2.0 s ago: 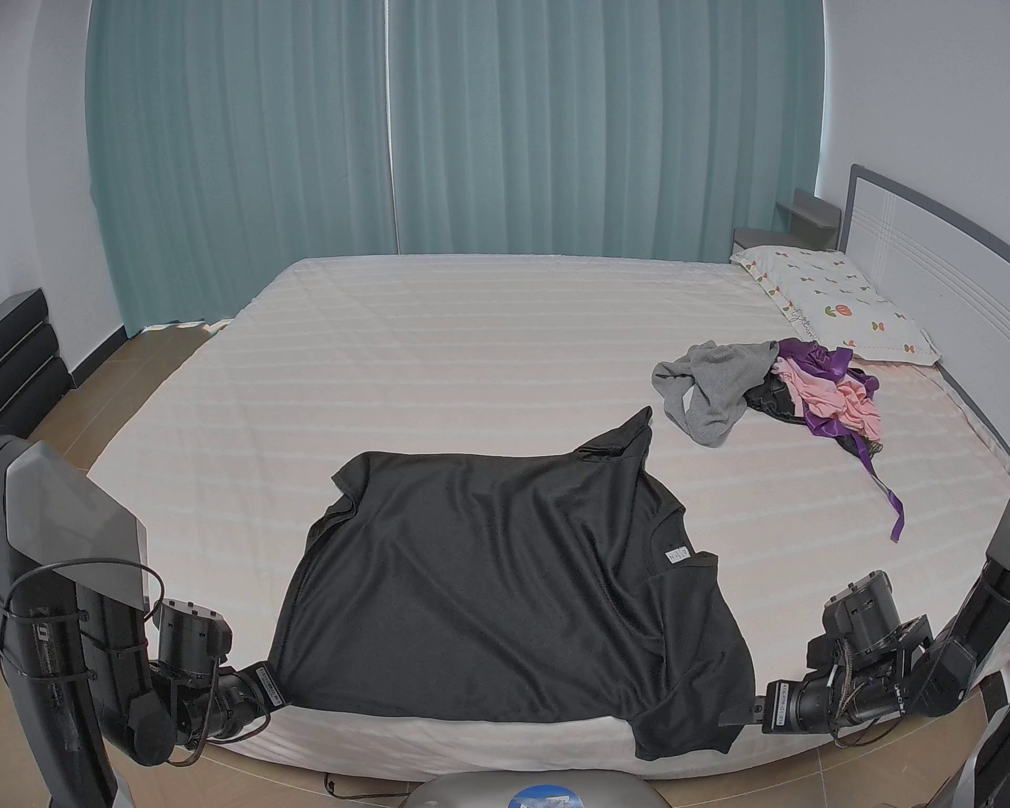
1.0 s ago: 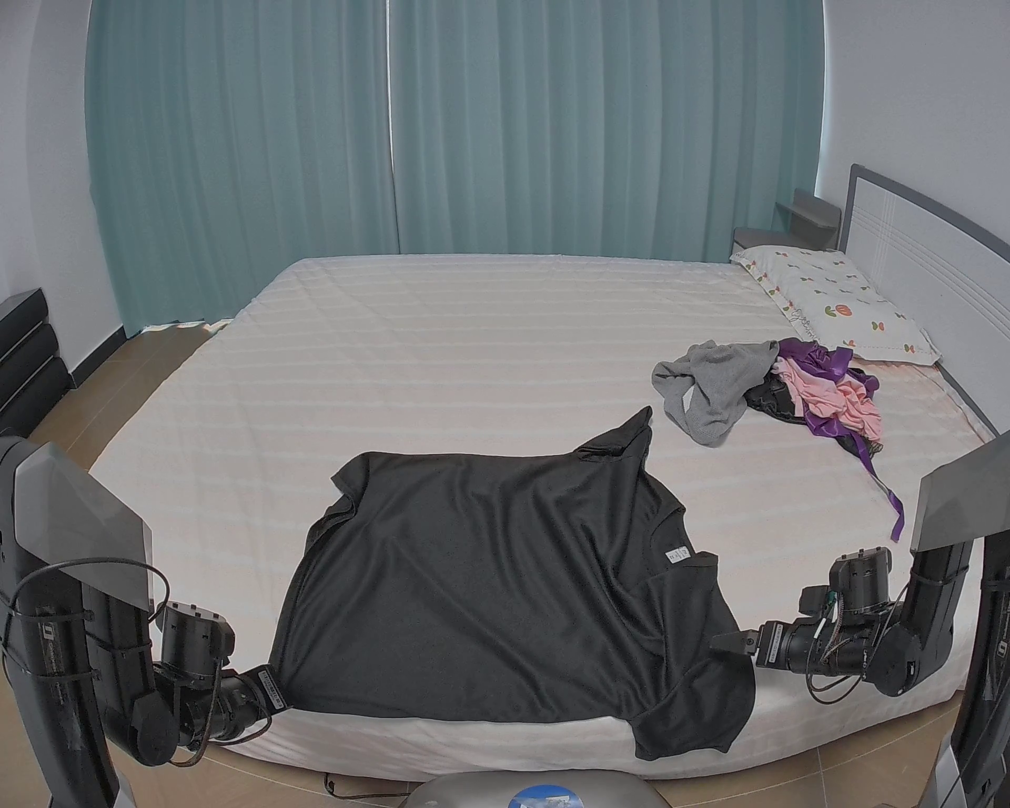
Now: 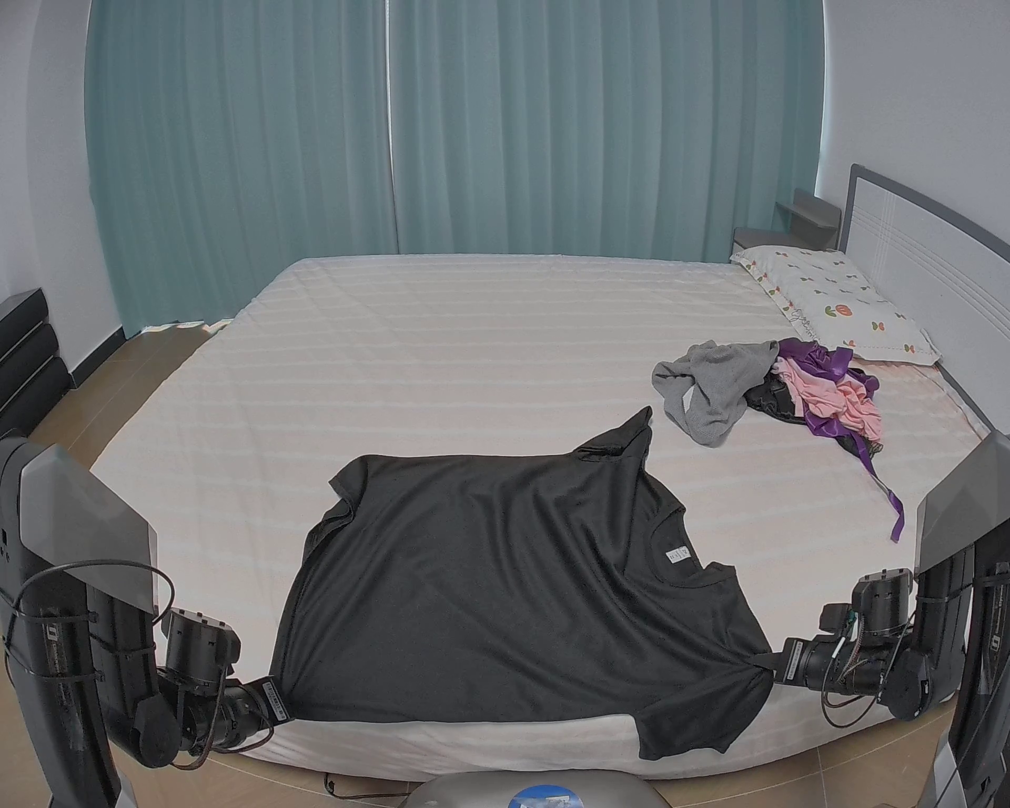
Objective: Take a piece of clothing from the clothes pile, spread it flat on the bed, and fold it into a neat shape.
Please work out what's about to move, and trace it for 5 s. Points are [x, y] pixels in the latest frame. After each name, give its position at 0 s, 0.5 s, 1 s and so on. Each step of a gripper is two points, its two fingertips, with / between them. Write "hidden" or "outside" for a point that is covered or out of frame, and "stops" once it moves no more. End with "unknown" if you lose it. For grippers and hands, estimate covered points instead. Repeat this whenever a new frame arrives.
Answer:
black T-shirt: [519, 595] [521, 601] [521, 601] [522, 601] [530, 601] [535, 607] [539, 624] [540, 638] stops
robot's left gripper: [278, 706]/[282, 705] [282, 724]/[286, 723] [246, 714]/[308, 697] [234, 684]/[293, 661] [233, 677]/[289, 650] [236, 671]/[290, 641] [236, 667]/[289, 634] [244, 639]/[291, 599] [280, 567]/[325, 522] [318, 519]/[359, 474] [333, 534]/[375, 492]
robot's right gripper: [758, 657]/[760, 658] [764, 682]/[768, 683] [746, 660]/[792, 670] [747, 633]/[794, 646] [744, 624]/[792, 638] [744, 623]/[792, 637] [744, 624]/[791, 638] [739, 626]/[785, 642] [736, 623]/[778, 646] [726, 617]/[765, 645] [721, 617]/[760, 644]

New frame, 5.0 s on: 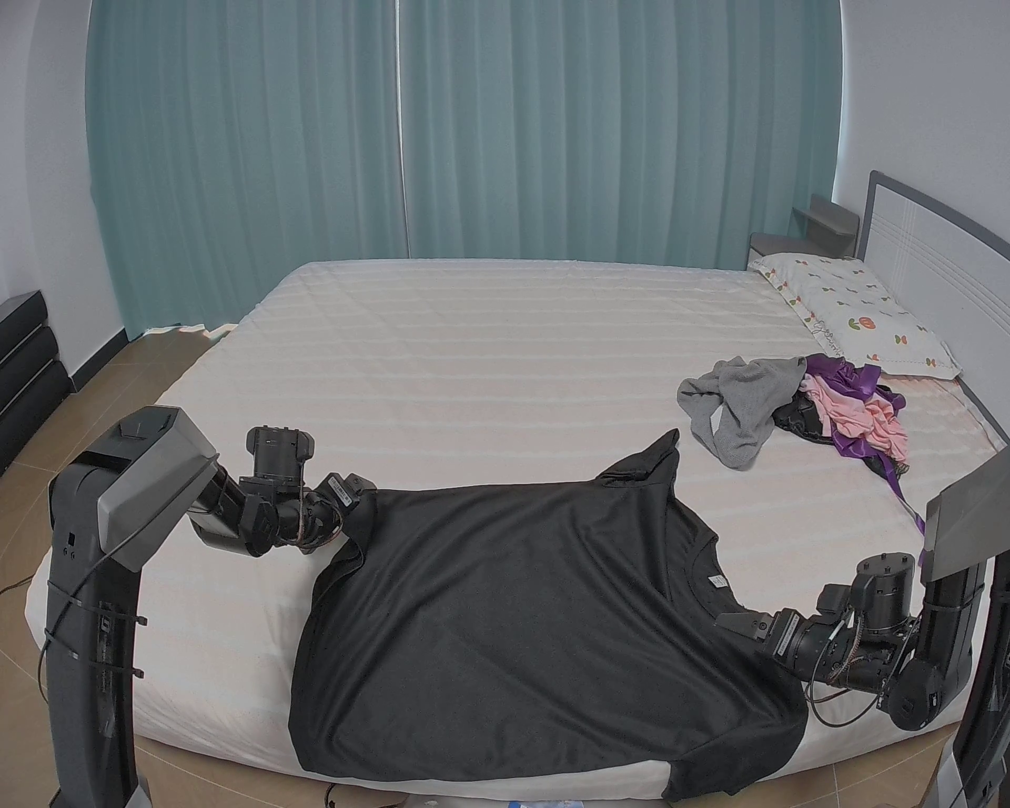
black T-shirt: [540, 638] [537, 634] [529, 625] [522, 617] [518, 614] [519, 617] [522, 615] [530, 599] [533, 604] stops
robot's left gripper: [332, 533]/[373, 491] [349, 511]/[351, 509] [325, 456]/[327, 454] [314, 436]/[316, 433] [299, 445]/[302, 442] [293, 456]/[296, 453] [295, 460]/[298, 457] [298, 449]/[301, 446] [307, 470]/[316, 459] [282, 491]/[320, 446] [257, 515]/[295, 464]
robot's right gripper: [721, 617]/[760, 644] [721, 616]/[760, 644] [710, 572]/[748, 601] [679, 500]/[719, 533] [671, 475]/[714, 503] [650, 474]/[695, 498] [667, 471]/[670, 473] [690, 423]/[693, 425] [676, 444]/[693, 454] [680, 437]/[721, 469] [702, 485]/[741, 521]

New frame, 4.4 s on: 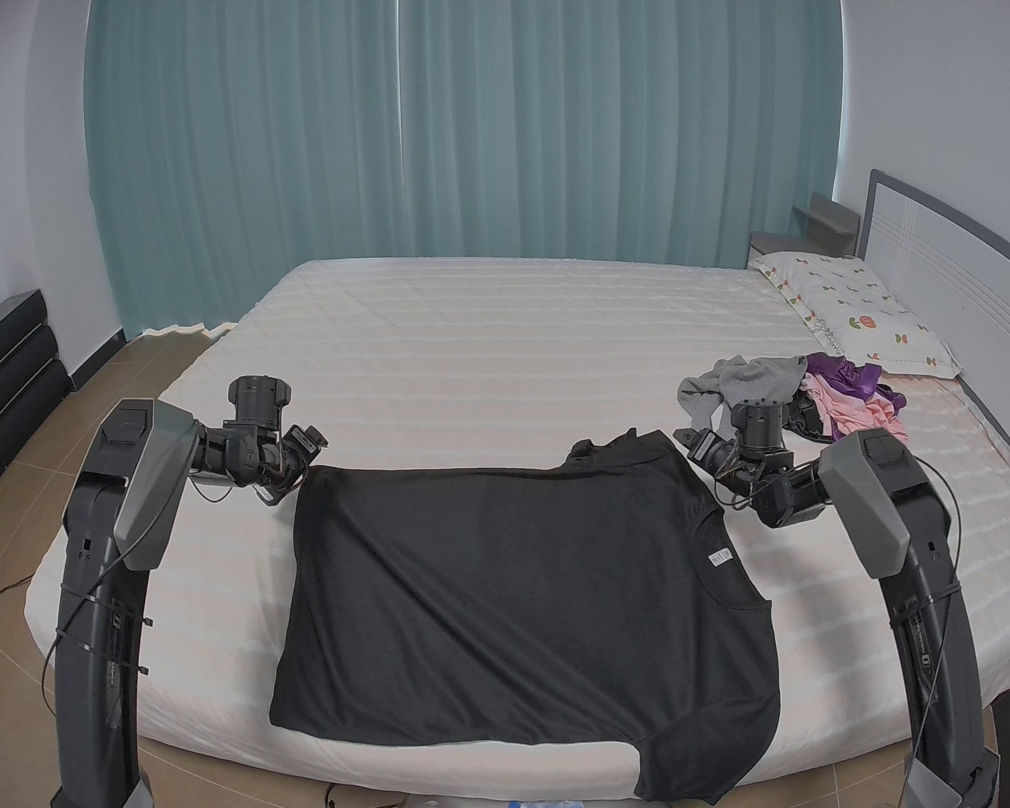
black T-shirt: [535, 609] [535, 609] [535, 609] [534, 593] [532, 572] [532, 568] [532, 568] [531, 569] [526, 572] stops
robot's left gripper: [286, 492]/[323, 447] [261, 507]/[299, 456] [247, 594]/[286, 538] [253, 646]/[291, 592] [258, 665]/[297, 618] [274, 675]/[320, 635] [281, 678]/[328, 643] [290, 679]/[293, 677] [271, 684]/[273, 682] stops
robot's right gripper: [678, 433]/[719, 464] [698, 474]/[738, 510] [730, 559]/[770, 594] [745, 609]/[780, 643] [741, 618]/[774, 656] [736, 622]/[770, 660] [736, 622]/[769, 659] [736, 623]/[770, 660] [736, 634]/[775, 665] [735, 633]/[777, 663] [728, 613]/[764, 639]

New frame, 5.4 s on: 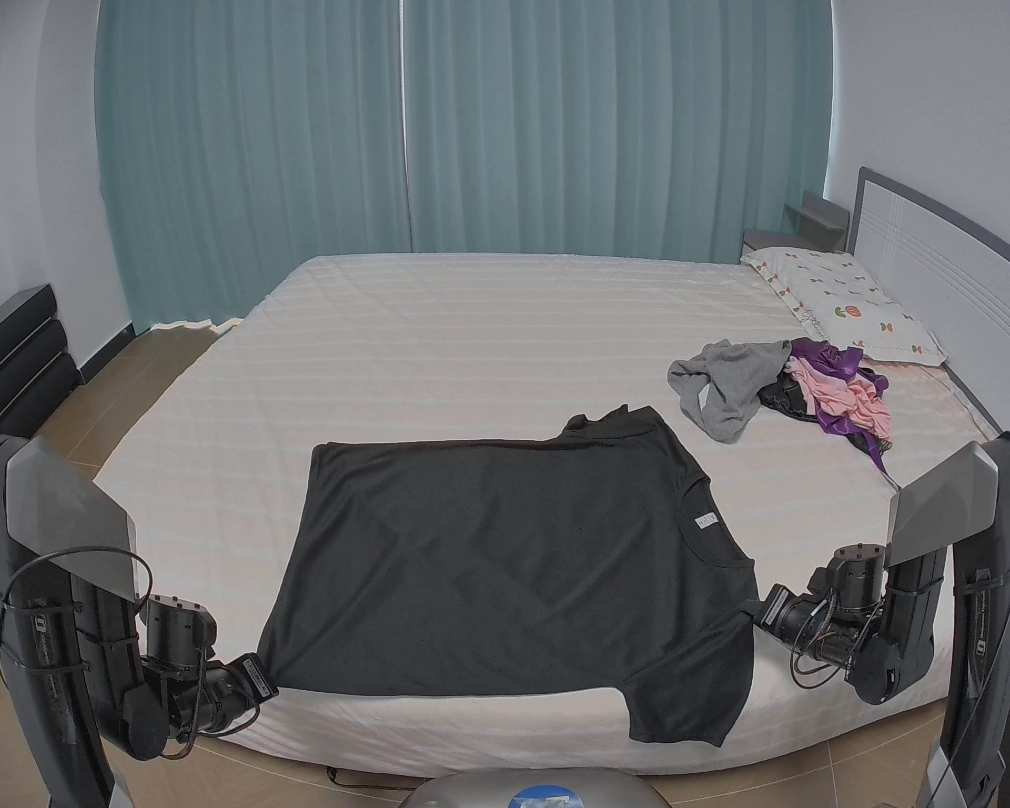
black T-shirt: [522, 571] [521, 566] [521, 564] [521, 565] [521, 565] [521, 566] [523, 568] [525, 573] [529, 585] [530, 596] [527, 609]
robot's left gripper: [265, 683]/[268, 682] [268, 676]/[271, 674] [271, 680]/[274, 678] [272, 686]/[274, 684] [273, 688]/[276, 686] [273, 688]/[276, 686] [275, 691]/[278, 689] [267, 686]/[270, 684] [263, 697]/[266, 696] [251, 706]/[254, 704] [245, 730]/[249, 729]
robot's right gripper: [746, 603]/[748, 605] [735, 573]/[737, 574] [723, 562]/[743, 577] [728, 598]/[766, 619] [714, 629]/[752, 645] [725, 642]/[732, 645] [748, 665]/[750, 666] [755, 694]/[757, 695] [773, 713]/[776, 713] [780, 726]/[783, 726] [782, 745]/[786, 745]

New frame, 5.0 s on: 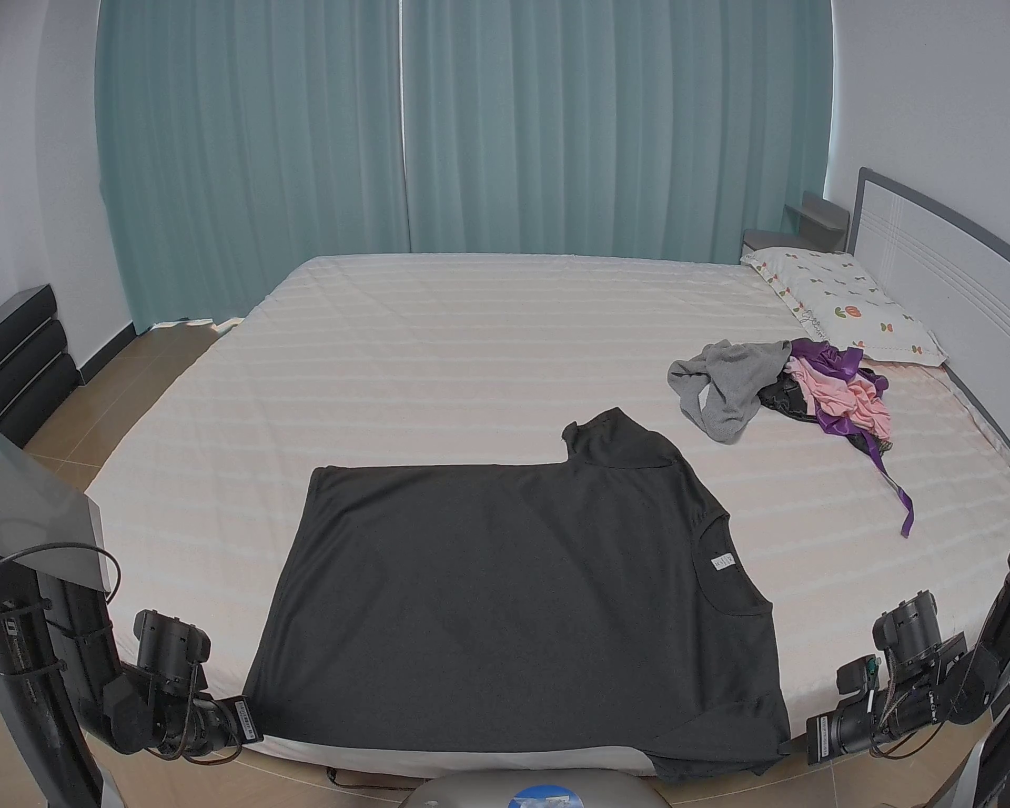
black T-shirt: [527, 609] [529, 625] [529, 609] [526, 584] [525, 573] stops
robot's left gripper: [245, 730]/[249, 729] [240, 748]/[243, 747] [234, 683]/[237, 682] [228, 627]/[231, 626] [224, 617]/[227, 615] [227, 615]/[231, 614] [248, 591]/[251, 589] [245, 587]/[248, 585] [235, 620]/[238, 619] [231, 627]/[234, 626] [237, 620]/[240, 618]
robot's right gripper: [782, 745]/[786, 745] [788, 756]/[791, 755] [793, 721]/[796, 721] [792, 645]/[795, 645] [792, 639]/[794, 639] [792, 637]/[795, 637] [771, 592]/[774, 592] [774, 575]/[777, 576] [798, 596]/[801, 596] [813, 594]/[816, 594] [807, 590]/[810, 590]

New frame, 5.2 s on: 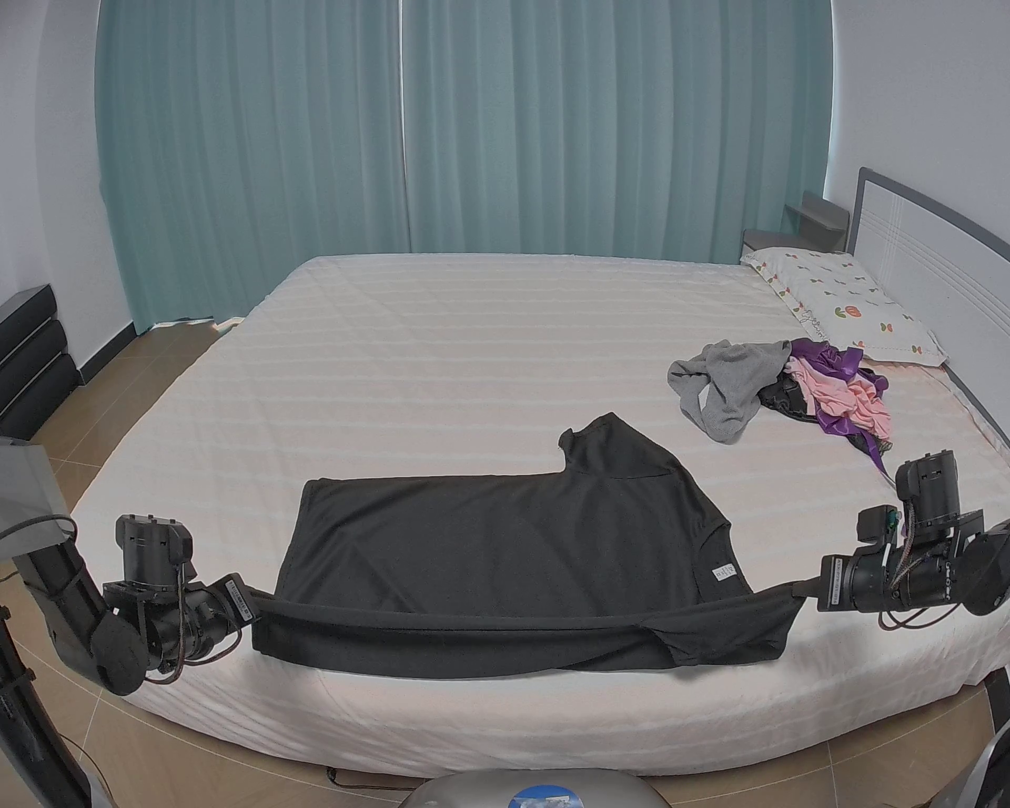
black T-shirt: [524, 568] [523, 568] [522, 573] [522, 578] [522, 584] [522, 598] stops
robot's left gripper: [245, 605]/[249, 603] [265, 583]/[268, 581] [270, 590]/[288, 579] [234, 590]/[282, 550] [234, 595]/[277, 549] [249, 617]/[290, 571] [261, 637]/[296, 584] stops
robot's right gripper: [797, 586]/[800, 586] [768, 570]/[771, 570] [737, 579]/[767, 584] [734, 570]/[784, 591] [738, 580]/[780, 611] [736, 593]/[776, 627] [695, 626]/[737, 665] [679, 642]/[721, 676] [683, 630]/[720, 669] [695, 647]/[701, 654] [709, 657]/[711, 659]

